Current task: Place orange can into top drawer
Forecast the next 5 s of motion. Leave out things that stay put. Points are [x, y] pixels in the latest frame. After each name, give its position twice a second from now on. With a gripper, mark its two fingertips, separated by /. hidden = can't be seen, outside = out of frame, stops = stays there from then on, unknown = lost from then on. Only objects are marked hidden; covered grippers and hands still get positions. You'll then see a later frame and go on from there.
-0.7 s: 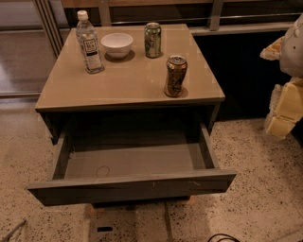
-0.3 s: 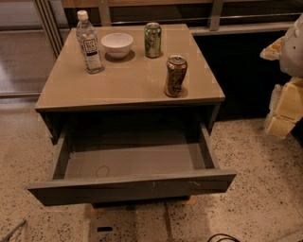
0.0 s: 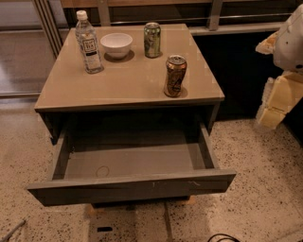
orange can: [176, 76] [176, 76] [176, 76] [176, 76] [176, 76] [176, 76] [176, 76] [176, 76] [174, 76] [171, 77] [170, 78]
robot gripper: [262, 128]/[256, 50] [237, 102]/[238, 34] [221, 88]/[227, 28] [210, 79]/[219, 26] [199, 76]/[208, 29] [188, 78]/[196, 36] [176, 84]/[185, 43] [171, 91]/[179, 52] [169, 91]/[175, 61] [168, 88]/[172, 68] [167, 89]/[171, 69]

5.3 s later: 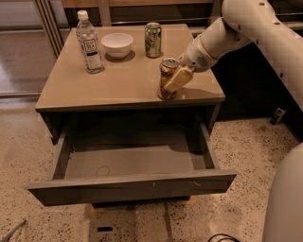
orange can: [169, 78] [168, 87] [168, 96] [166, 112] [160, 142] [160, 144] [160, 149] [161, 152] [160, 156] stops
robot gripper: [166, 89]/[170, 70] [165, 98]/[170, 78] [165, 108]/[169, 86] [163, 124]/[167, 102] [160, 154]/[162, 133] [160, 156]/[162, 134] [159, 160]/[161, 139] [159, 163]/[162, 142] [158, 166]/[161, 146] stops

